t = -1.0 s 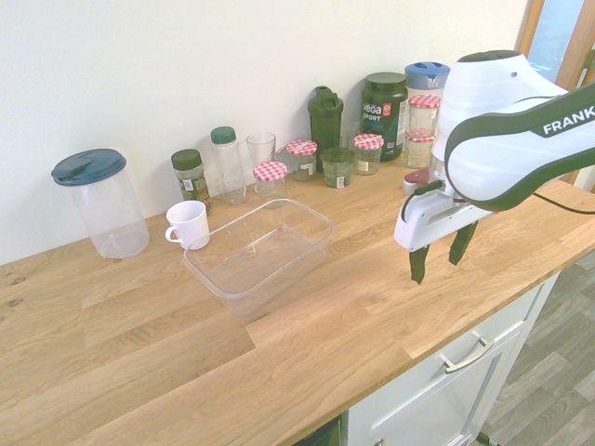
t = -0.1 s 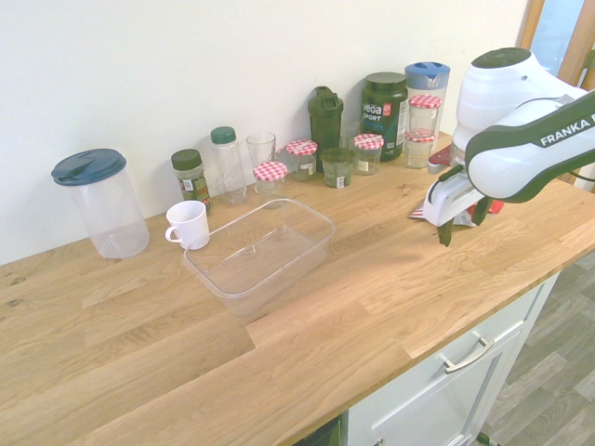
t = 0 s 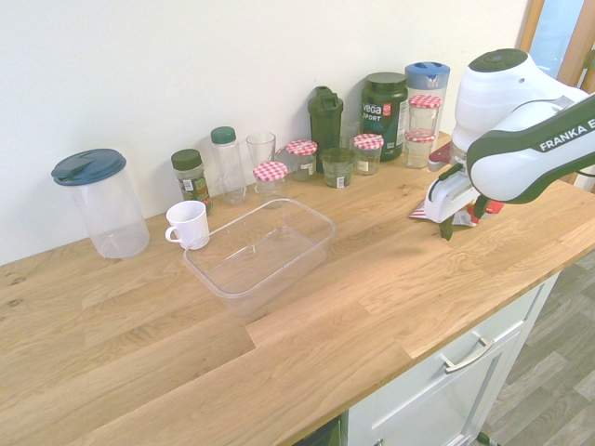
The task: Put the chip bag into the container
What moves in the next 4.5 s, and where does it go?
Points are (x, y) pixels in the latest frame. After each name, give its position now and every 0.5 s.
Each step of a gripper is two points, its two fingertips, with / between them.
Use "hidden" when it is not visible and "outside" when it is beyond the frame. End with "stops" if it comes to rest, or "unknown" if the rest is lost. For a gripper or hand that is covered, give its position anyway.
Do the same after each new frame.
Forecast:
red and white chip bag: (456, 205) (460, 204) (460, 204) (459, 204) (458, 204) (453, 207) (411, 182) (329, 190) hidden hidden
robot gripper: (447, 240)/(477, 218) (453, 220)/(484, 199) (462, 223)/(492, 201) (463, 222)/(488, 203) (466, 215)/(481, 204) (459, 211)/(468, 204) (413, 176)/(421, 170) (314, 195)/(322, 190) (258, 241)/(266, 235) (246, 261)/(255, 256)

